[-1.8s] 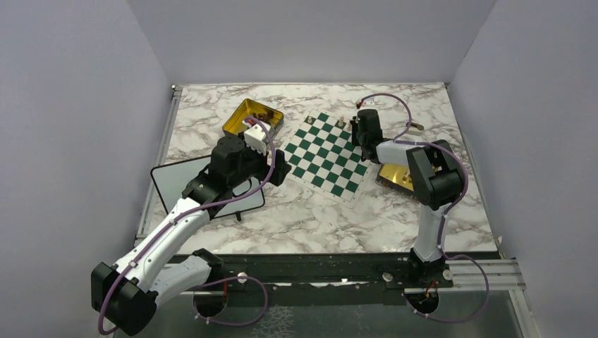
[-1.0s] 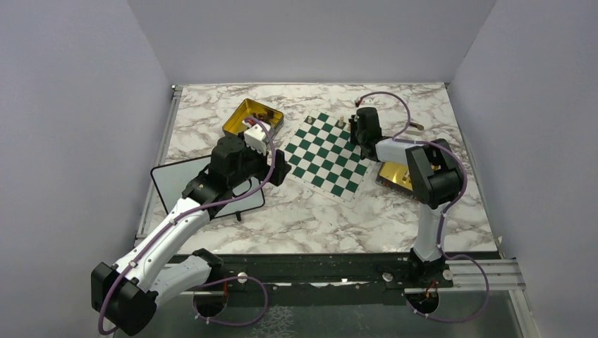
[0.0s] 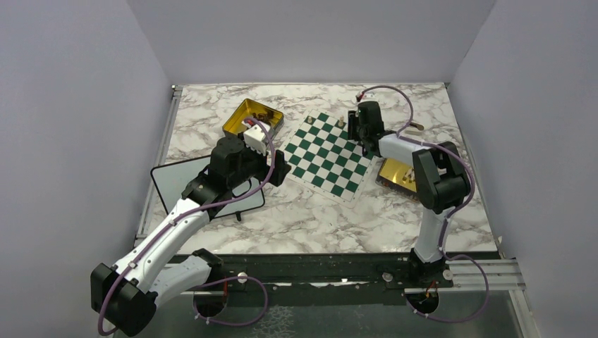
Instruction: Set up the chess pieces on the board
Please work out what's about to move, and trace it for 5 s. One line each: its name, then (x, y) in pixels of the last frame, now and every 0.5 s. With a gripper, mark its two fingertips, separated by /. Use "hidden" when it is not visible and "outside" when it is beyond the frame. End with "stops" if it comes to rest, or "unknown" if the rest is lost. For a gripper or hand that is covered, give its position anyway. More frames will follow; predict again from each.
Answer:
robot's left gripper: (267, 153)/(290, 166) (262, 150)/(287, 160) (275, 143)/(299, 153) (273, 154)/(296, 165) stops
robot's right gripper: (350, 130)/(360, 130) (359, 117)/(370, 118) (372, 134)/(384, 135) (400, 151)/(410, 155) (415, 159)/(422, 163) (412, 162)/(419, 166) (410, 164)/(417, 167) (408, 161)/(416, 165) (414, 157)/(419, 159) (413, 159)/(419, 161) (411, 163)/(416, 166)

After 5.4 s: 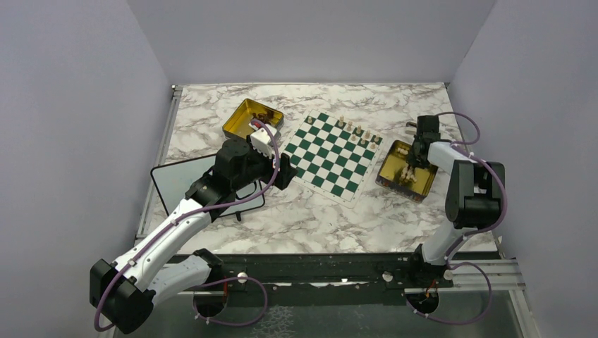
light wooden chess piece: (410, 172) (417, 165) (420, 158) (405, 149) (376, 149) (351, 150) (342, 153) stops
robot's left gripper: (276, 156)/(297, 170) (277, 158)/(296, 170) (286, 157)/(302, 166) (304, 151)/(317, 157) (324, 152)/(334, 154) (337, 146)/(345, 147) (339, 143)/(346, 145) (340, 145)/(347, 147) (341, 147)/(347, 149) (342, 149)/(346, 150) (342, 152)/(344, 153)
robot's right gripper: (413, 164)/(416, 165) (423, 153)/(425, 154) (424, 144)/(427, 145) (406, 139)/(408, 140) (367, 135)/(369, 137) (351, 135)/(353, 136) (342, 137)/(344, 138) stops

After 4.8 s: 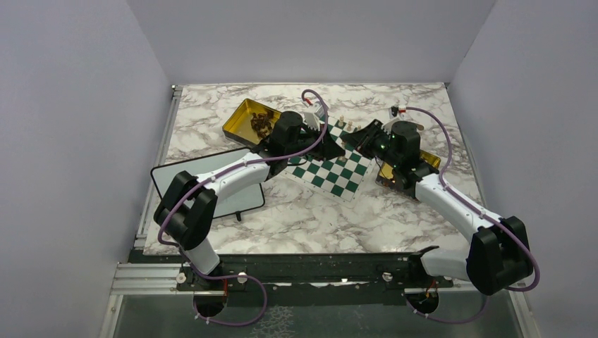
light wooden chess piece: (342, 156) (341, 150) (338, 159) (337, 160) (336, 161) (336, 159) (341, 143) (347, 128) (349, 119) hidden hidden
robot's left gripper: (343, 150)/(344, 151) (340, 154)/(341, 155) (336, 163)/(337, 165) (334, 165)/(335, 167) (334, 165)/(335, 166) (332, 162)/(333, 164) (328, 163)/(329, 165) (321, 169)/(322, 171) (302, 155)/(304, 156) (298, 159)/(300, 160) (299, 159)/(300, 160)
robot's right gripper: (342, 137)/(344, 138) (343, 133)/(355, 133) (342, 143)/(351, 141) (335, 155)/(339, 154) (337, 156)/(338, 156) (338, 152)/(339, 153) (339, 141)/(340, 141) (346, 122)/(348, 122) (347, 110)/(349, 109) (332, 104)/(334, 104) (327, 112)/(329, 111)

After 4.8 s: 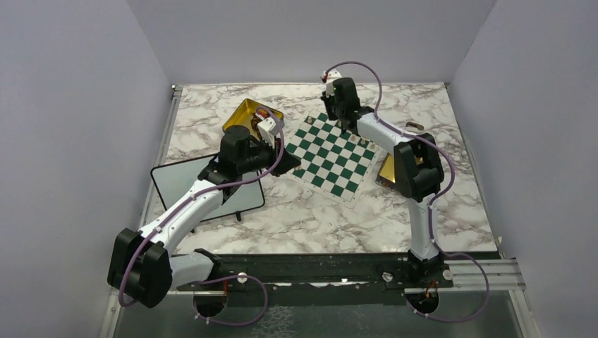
light wooden pawn: (298, 167) (298, 167) (298, 167) (298, 167) (298, 167) (298, 167) (299, 166) (299, 158) (300, 141) (300, 132) (301, 127)
robot's left gripper: (299, 159)/(300, 160) (299, 159)/(300, 160) (299, 159)/(300, 160) (299, 159)/(300, 160) (299, 159)/(300, 160) (299, 159)/(300, 160) (299, 158)/(300, 160) (297, 152)/(299, 153) (293, 133)/(295, 133) (293, 122)/(294, 122) (295, 119)/(296, 119)
robot's right gripper: (327, 110)/(329, 109) (327, 111)/(329, 111) (329, 114)/(330, 113) (329, 115)/(331, 114) (330, 116)/(332, 116) (327, 119)/(335, 117) (327, 106)/(339, 103) (318, 121)/(328, 120) (310, 134)/(313, 140) (316, 120)/(313, 127) (310, 124)/(307, 130)

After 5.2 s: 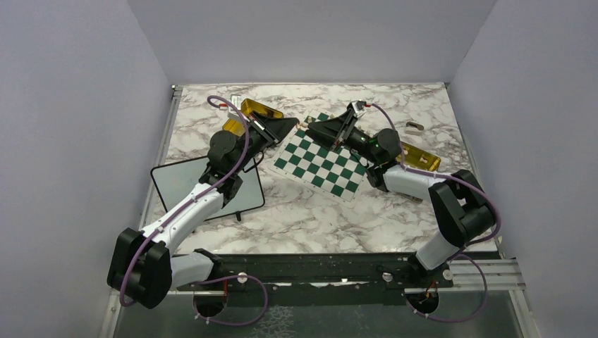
light wooden pawn: (302, 126) (302, 125) (302, 125) (303, 125) (308, 126) (313, 127) (326, 128) (342, 131) (348, 134) stops
robot's left gripper: (295, 118)/(296, 117) (295, 118)/(296, 117) (296, 118)/(296, 117) (296, 118)/(296, 118) (296, 121)/(296, 120) (292, 134)/(293, 134) (288, 137)/(290, 137) (289, 153)/(291, 154) stops
robot's right gripper: (308, 125)/(305, 131) (307, 123)/(304, 128) (307, 123)/(304, 128) (306, 123)/(303, 126) (306, 123)/(305, 124) (312, 125)/(312, 126) (326, 115)/(328, 116) (342, 130)/(345, 130) stops

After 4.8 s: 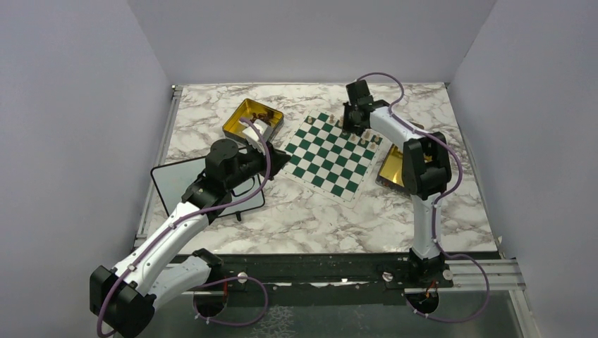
robot's left gripper: (288, 154)/(290, 155) (288, 154)/(290, 155) (289, 154)/(290, 156) (289, 154)/(291, 156) (289, 154)/(291, 156) (289, 155)/(291, 156) (293, 158)/(295, 159) (304, 154)/(305, 154) (309, 150)/(310, 150) stops
robot's right gripper: (345, 131)/(347, 131) (346, 133)/(348, 133) (345, 133)/(348, 133) (344, 133)/(347, 133) (344, 134)/(348, 134) (345, 133)/(352, 134) (341, 124)/(348, 125) (325, 138)/(331, 132) (316, 159)/(318, 152) (308, 165)/(308, 159) (307, 162)/(308, 161)

